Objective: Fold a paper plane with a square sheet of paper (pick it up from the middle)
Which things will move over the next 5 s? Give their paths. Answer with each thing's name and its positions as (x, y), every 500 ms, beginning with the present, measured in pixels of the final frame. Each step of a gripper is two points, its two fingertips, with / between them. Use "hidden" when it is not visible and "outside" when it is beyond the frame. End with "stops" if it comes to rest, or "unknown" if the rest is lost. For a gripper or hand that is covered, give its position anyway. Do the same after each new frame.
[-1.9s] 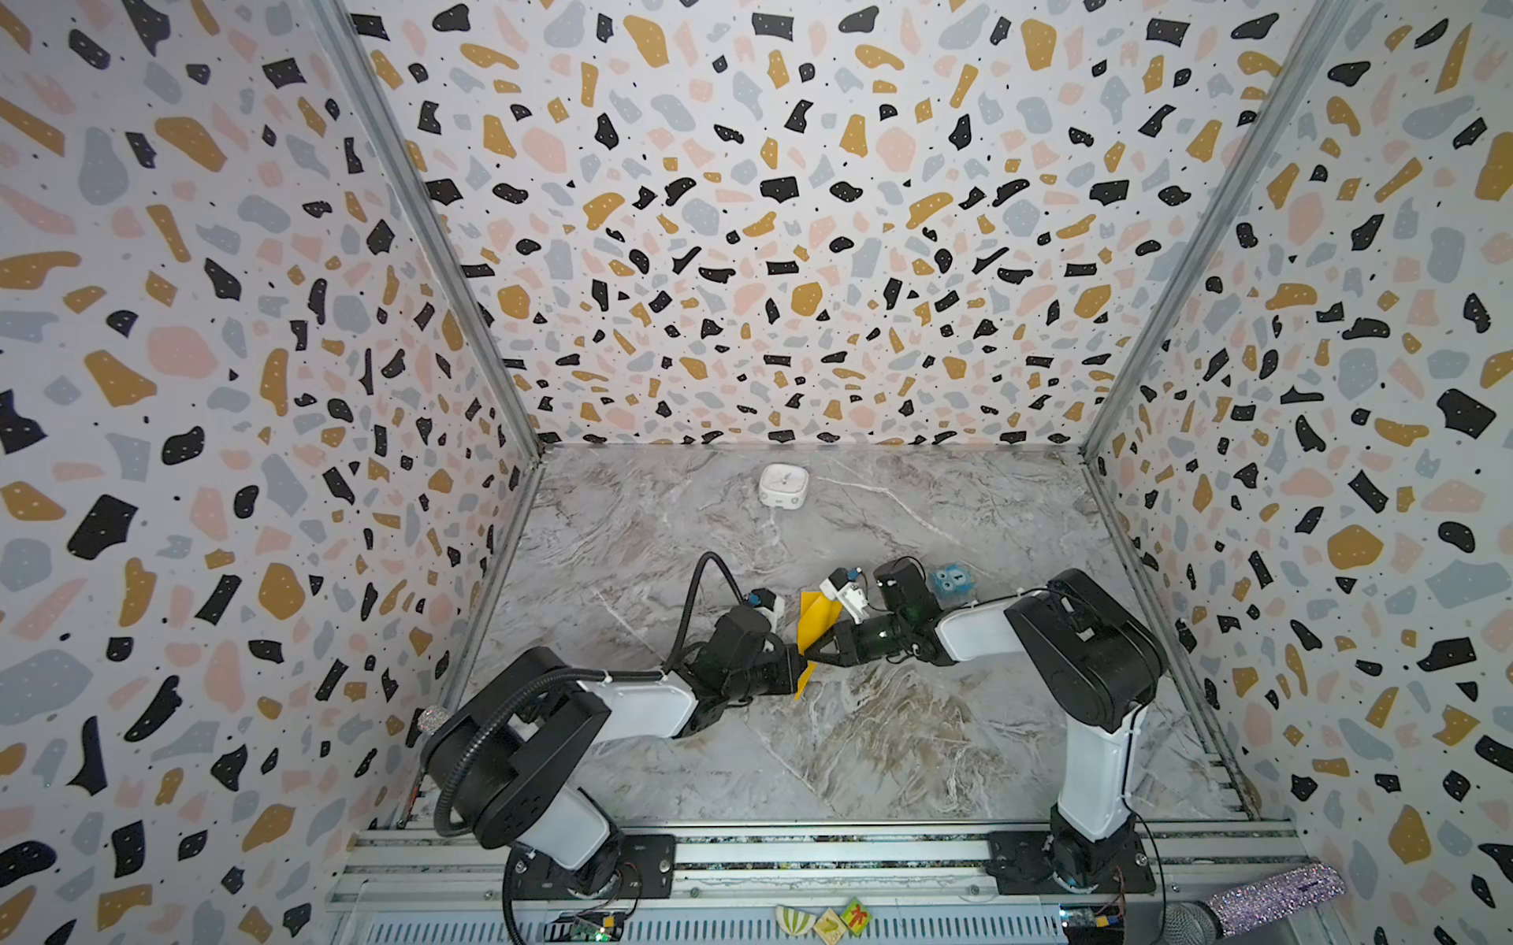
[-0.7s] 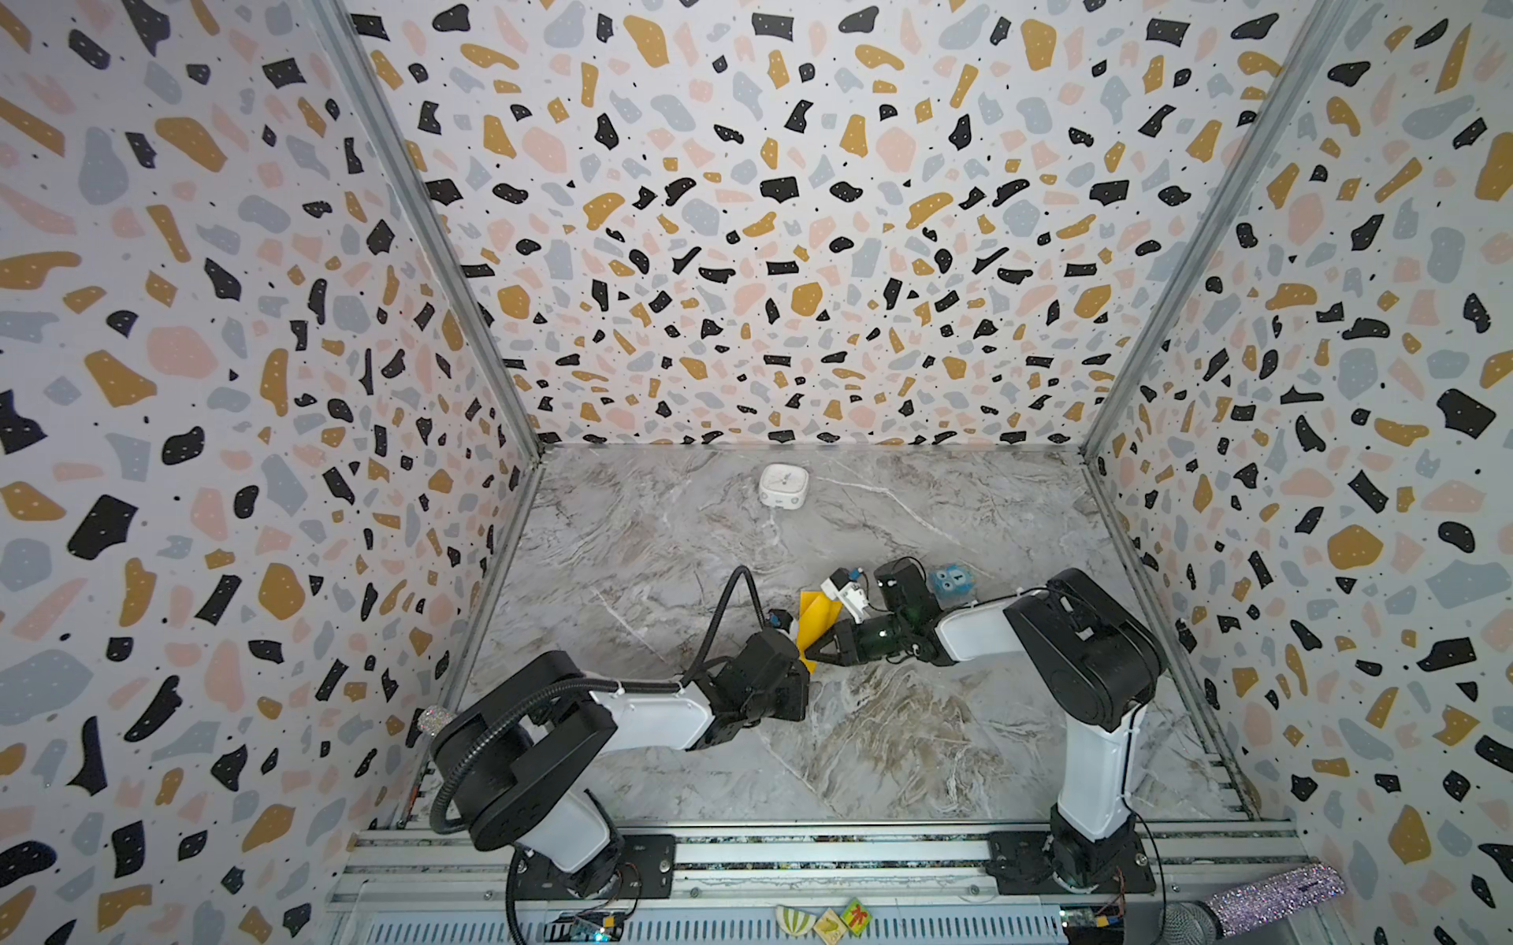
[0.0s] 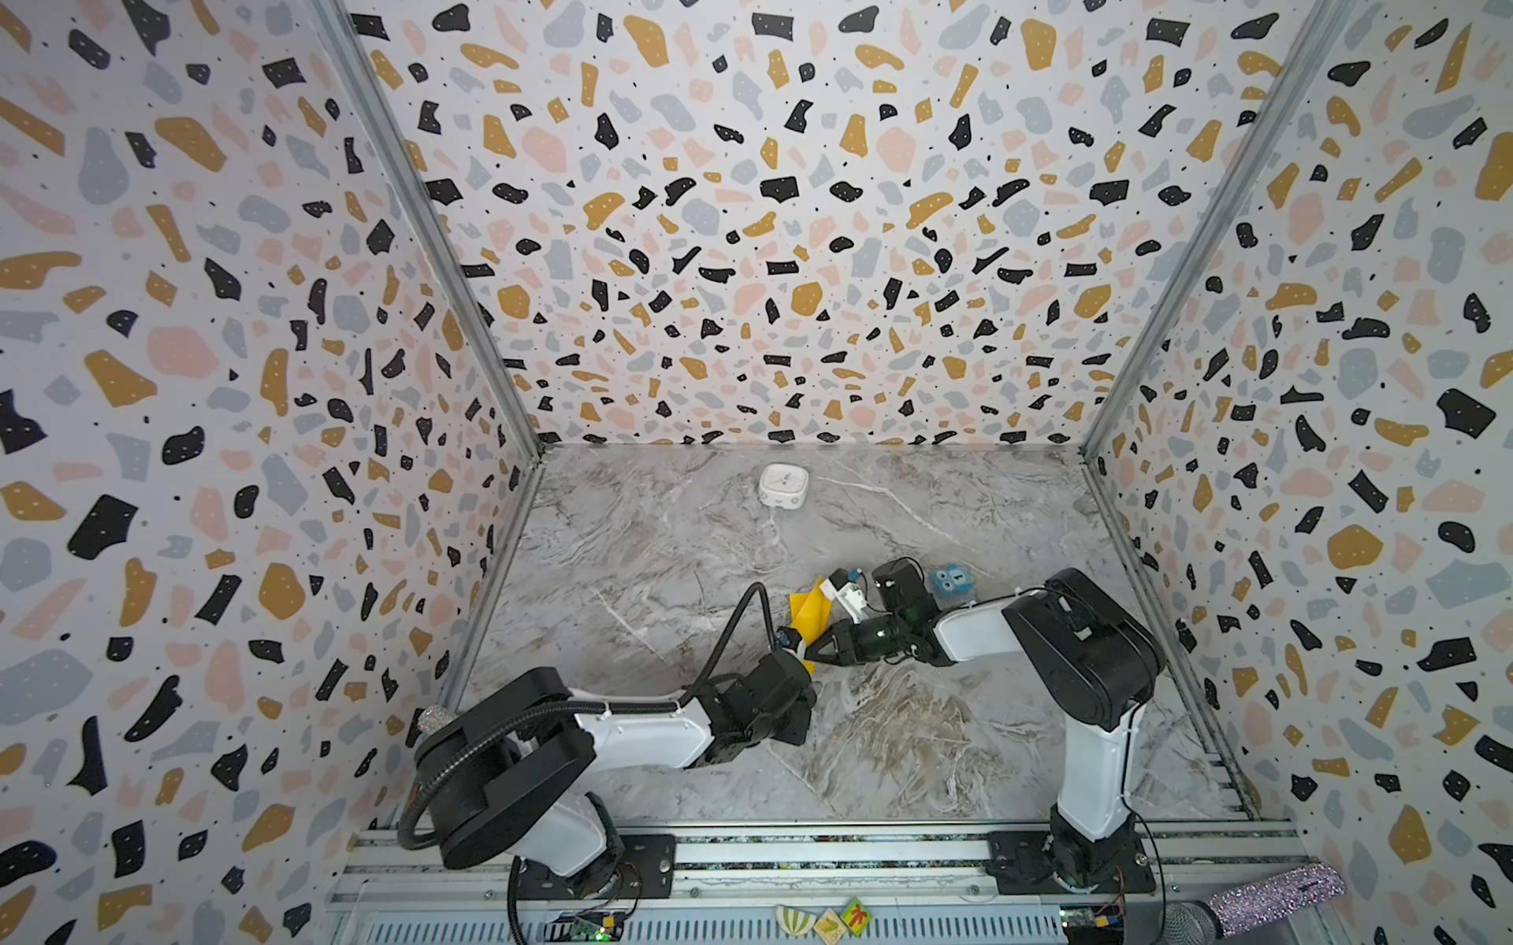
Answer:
robot's left gripper: (803, 705)/(803, 705) (801, 690)/(801, 690) (813, 685)/(813, 685) (818, 664)/(818, 664) (804, 672)/(804, 672) (803, 676)/(803, 676) (820, 672)/(820, 672) (825, 656)/(825, 656) (830, 677)/(830, 677) stops

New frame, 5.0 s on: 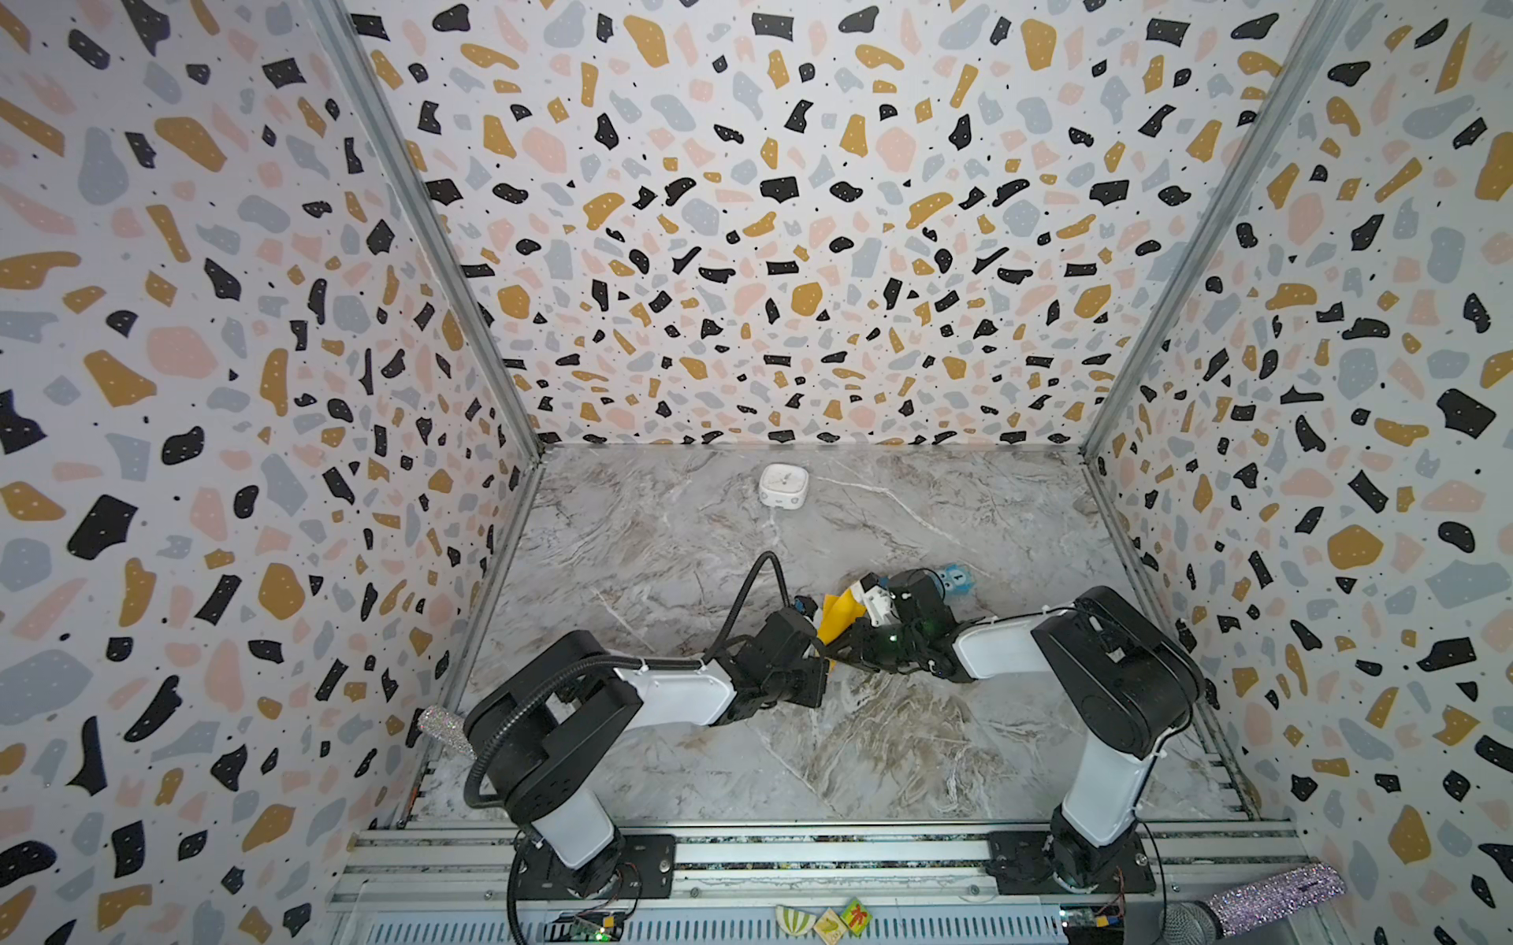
robot's right gripper: (826, 649)/(831, 651) (829, 638)/(833, 639) (843, 622)/(848, 624) (851, 621)/(856, 623) (834, 641)/(837, 641) (831, 648)/(834, 649) (863, 616)/(866, 616) (827, 643)/(829, 643) (852, 619)/(854, 619) (862, 606)/(864, 606) (868, 598)/(871, 599)

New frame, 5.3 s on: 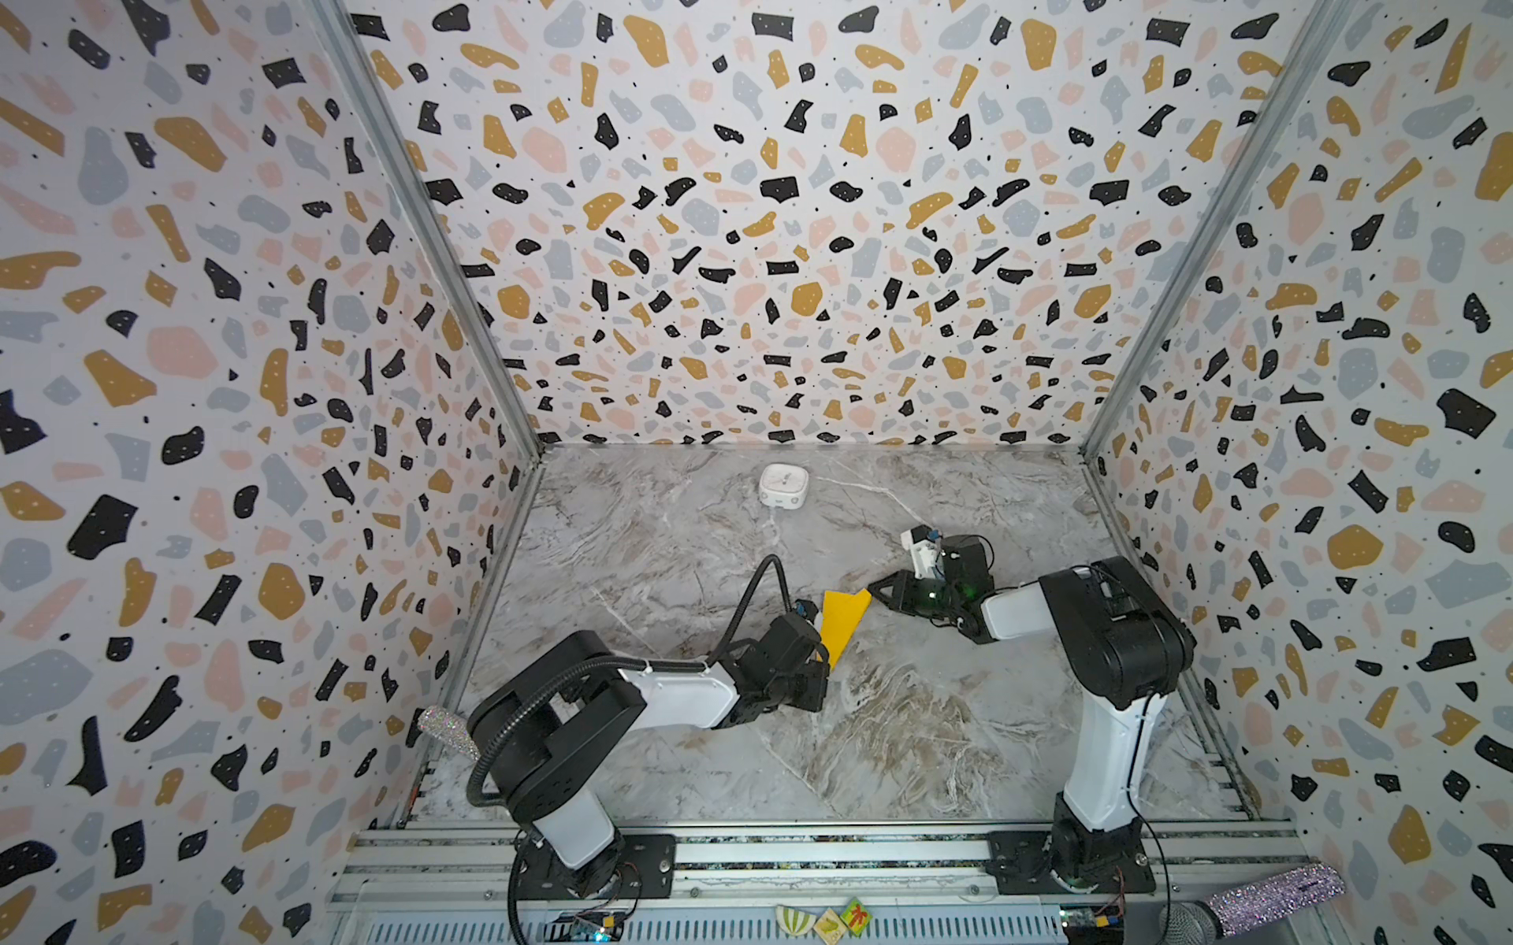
yellow folded paper: (835, 631) (835, 633) (832, 636) (832, 636) (833, 638) (833, 650) (825, 651) (817, 652) (815, 654) (813, 655) (799, 646)
robot's left gripper: (820, 677)/(820, 677) (804, 650)/(829, 655) (716, 603)/(763, 603) (699, 607)/(748, 607) (698, 609)/(749, 609) (720, 614)/(766, 617) (787, 645)/(815, 646) (803, 655)/(820, 654) (807, 668)/(826, 667) (809, 672)/(819, 671) (802, 660)/(802, 660)
robot's right gripper: (873, 586)/(876, 587) (882, 569)/(893, 572) (827, 633)/(862, 635) (828, 630)/(858, 634) (836, 642)/(855, 646) (845, 643)/(845, 643) (832, 641)/(833, 642) (830, 642)/(830, 642) (831, 646)/(831, 646) (825, 645)/(831, 647) (838, 635)/(856, 640)

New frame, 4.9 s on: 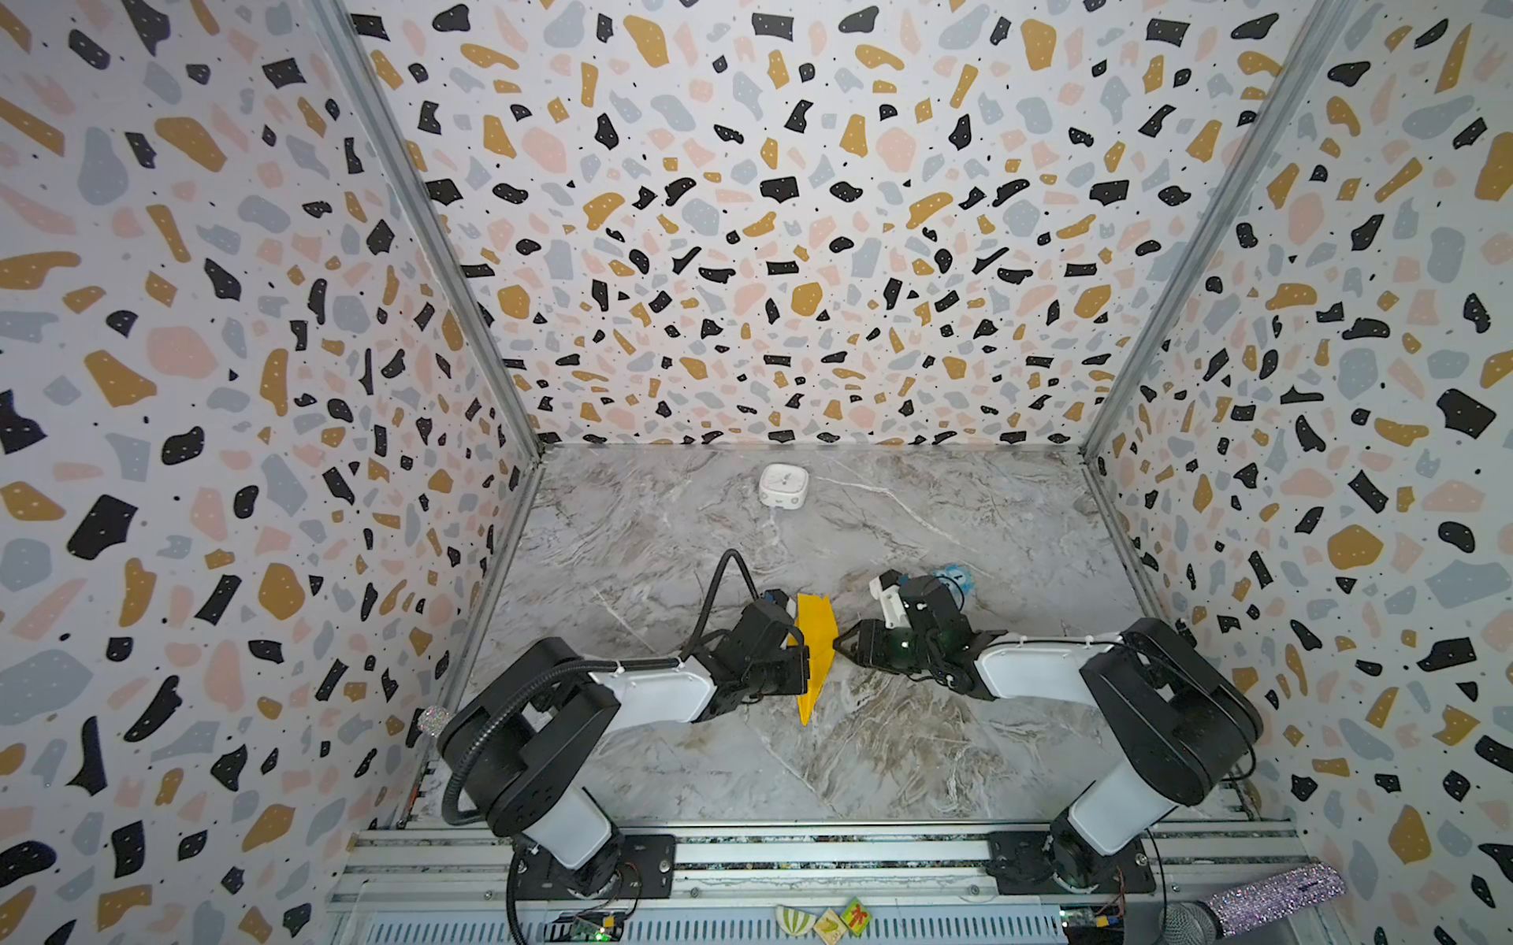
yellow folded paper: (811, 650) (754, 633) (742, 637) (742, 606) (748, 555) stops
robot's left gripper: (808, 667)/(808, 667) (750, 647)/(752, 647) (737, 658)/(745, 659) (736, 635)/(736, 635) (748, 560)/(748, 560) (747, 565)/(757, 565) (693, 486)/(733, 479) (546, 601)/(605, 572) (549, 592)/(612, 576) stops
robot's right gripper: (835, 642)/(850, 647) (853, 622)/(871, 627) (854, 626)/(872, 631) (854, 625)/(876, 631) (871, 602)/(910, 607) (881, 598)/(921, 605) (937, 487)/(991, 499) (1006, 558)/(1065, 571) (1005, 575)/(1063, 578) (982, 582)/(1037, 576) (979, 581)/(1034, 574)

